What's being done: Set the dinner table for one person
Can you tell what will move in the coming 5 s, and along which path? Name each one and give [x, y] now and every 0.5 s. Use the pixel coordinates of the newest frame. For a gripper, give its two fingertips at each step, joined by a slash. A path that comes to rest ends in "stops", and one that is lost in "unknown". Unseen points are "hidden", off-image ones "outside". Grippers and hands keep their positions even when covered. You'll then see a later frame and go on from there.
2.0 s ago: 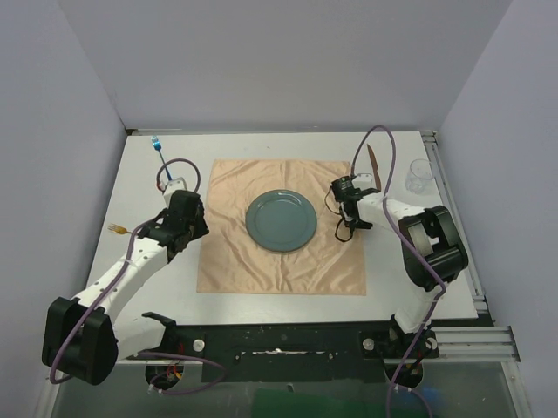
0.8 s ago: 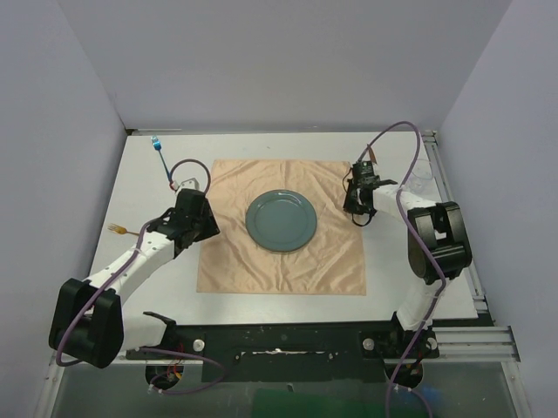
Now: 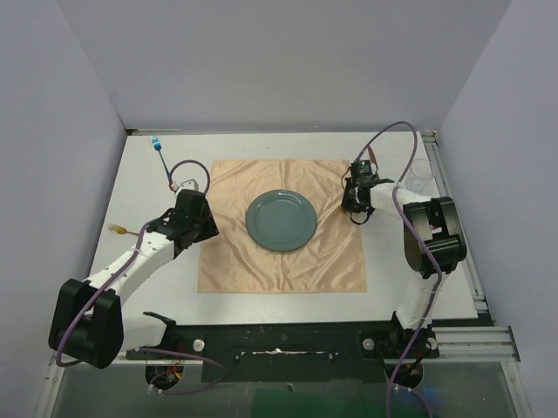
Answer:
robot's left gripper: [205, 232]/[215, 228] [205, 231]/[215, 227] [212, 195]/[222, 191] [205, 196]/[215, 193] [202, 190]/[212, 187] [200, 193]/[210, 190] [198, 196]/[209, 192] [199, 195]/[209, 192] [213, 190]/[225, 187] [215, 156]/[226, 153] [214, 169]/[224, 166]
robot's right gripper: [344, 208]/[346, 209] [344, 208]/[348, 209] [352, 163]/[359, 165] [354, 172]/[360, 174] [349, 163]/[356, 165] [348, 165]/[349, 166] [348, 164]/[349, 164] [351, 164]/[352, 165] [353, 166]/[355, 167] [350, 166]/[353, 167] [340, 171]/[342, 172]

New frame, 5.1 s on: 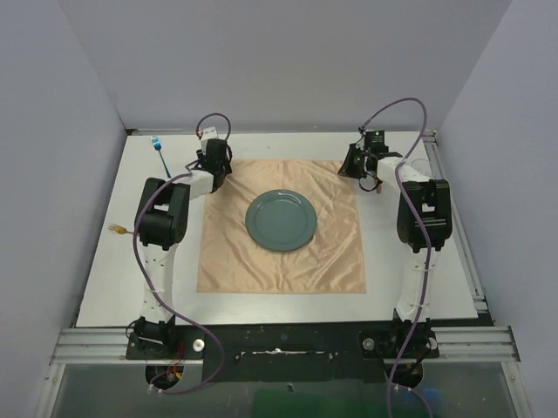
robot's left gripper: [211, 168]/[221, 166] [208, 168]/[217, 165] [212, 167]/[221, 164] [212, 167]/[222, 165] [214, 168]/[223, 165] [217, 168]/[227, 166] [210, 170]/[221, 167] [203, 170]/[214, 167] [196, 159]/[207, 154] [221, 225]/[233, 222] [215, 264]/[228, 262]
robot's right gripper: [339, 173]/[342, 173] [339, 176]/[341, 177] [342, 174]/[344, 174] [344, 174]/[346, 175] [349, 175]/[351, 175] [354, 175]/[356, 176] [351, 175]/[354, 176] [347, 175]/[350, 176] [341, 172]/[347, 173] [333, 210]/[340, 209] [335, 257]/[342, 256]

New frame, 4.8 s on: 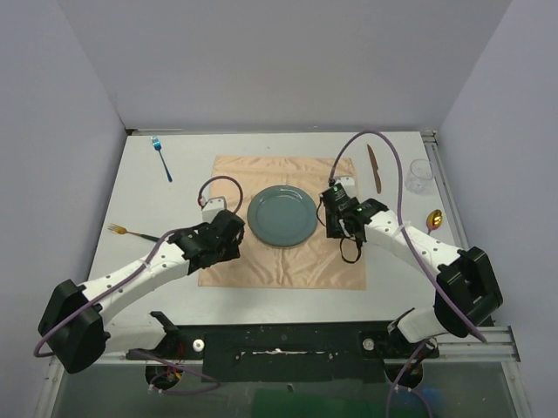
robot's left gripper: [220, 251]/[233, 249] [212, 264]/[225, 262] [210, 272]/[222, 272] [211, 273]/[223, 273] [212, 275]/[224, 275] [214, 278]/[225, 279] [208, 280]/[220, 281] [207, 262]/[220, 260] [221, 226]/[235, 222] [231, 215]/[243, 209] [224, 224]/[236, 219]
robot's right gripper: [333, 231]/[341, 231] [339, 267]/[346, 266] [345, 279]/[352, 279] [349, 283]/[356, 283] [352, 282]/[359, 282] [354, 282]/[362, 282] [355, 282]/[363, 282] [341, 258]/[349, 258] [342, 238]/[343, 238] [339, 249]/[348, 250] [333, 246]/[340, 246]

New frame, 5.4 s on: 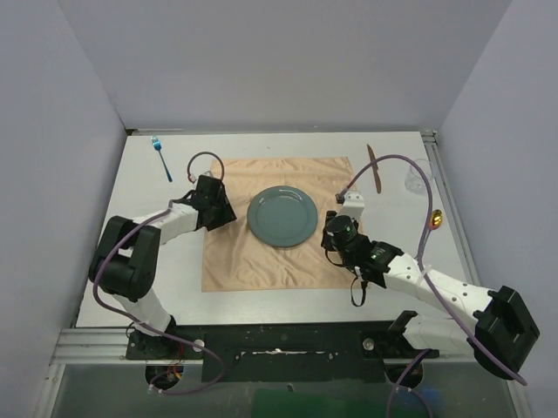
robot's left gripper: [222, 223]/[233, 218] [225, 210]/[235, 205] [221, 228]/[233, 223] [217, 221]/[229, 217] [200, 160]/[212, 155] [152, 162]/[170, 153] [157, 159]/[173, 153] [152, 160]/[164, 152] [157, 176]/[167, 167] [158, 168]/[167, 159] [157, 168]/[162, 163]
robot's right gripper: [325, 229]/[333, 230] [331, 226]/[339, 226] [331, 230]/[339, 230] [328, 223]/[338, 224] [322, 167]/[338, 166] [314, 168]/[331, 168] [319, 197]/[336, 195] [326, 213]/[343, 212] [326, 219]/[343, 218] [322, 226]/[339, 225] [322, 226]/[338, 226]

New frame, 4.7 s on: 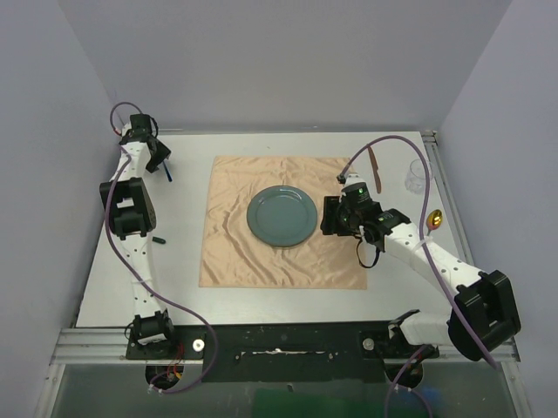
blue fork: [162, 159] [162, 159] [160, 160] [161, 160] [162, 159] [163, 162] [164, 170] [165, 177] [168, 182] [187, 165] [215, 200]
robot's left gripper: [157, 168]/[165, 159] [157, 167]/[161, 164] [156, 168]/[159, 165] [159, 168]/[165, 164] [162, 166]/[167, 162] [162, 167]/[165, 165] [163, 168]/[165, 167] [163, 175]/[164, 174] [168, 189]/[169, 188] [187, 167]/[189, 167] [215, 205]/[217, 205]

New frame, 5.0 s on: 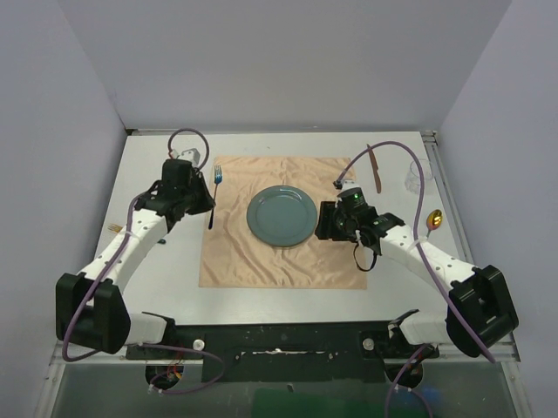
blue fork: [214, 197] [218, 229] [219, 246] [218, 248] [217, 249] [217, 249] [217, 249] [218, 246] [221, 245] hidden hidden
robot's left gripper: [213, 203]/[214, 202] [222, 214]/[224, 214] [225, 225]/[227, 224] [218, 241]/[226, 239] [217, 256]/[221, 255] [216, 247]/[220, 245] [214, 253]/[219, 251] [217, 248]/[219, 247] [221, 251]/[223, 250] [221, 242]/[223, 241] [209, 225]/[211, 224]
robot's right gripper: [316, 232]/[332, 232] [306, 238]/[321, 237] [304, 236]/[320, 236] [300, 239]/[315, 239] [302, 237]/[317, 236] [310, 237]/[326, 236] [311, 237]/[327, 236] [313, 236]/[329, 235] [316, 238]/[331, 238] [313, 241]/[328, 240] [308, 239]/[323, 239]

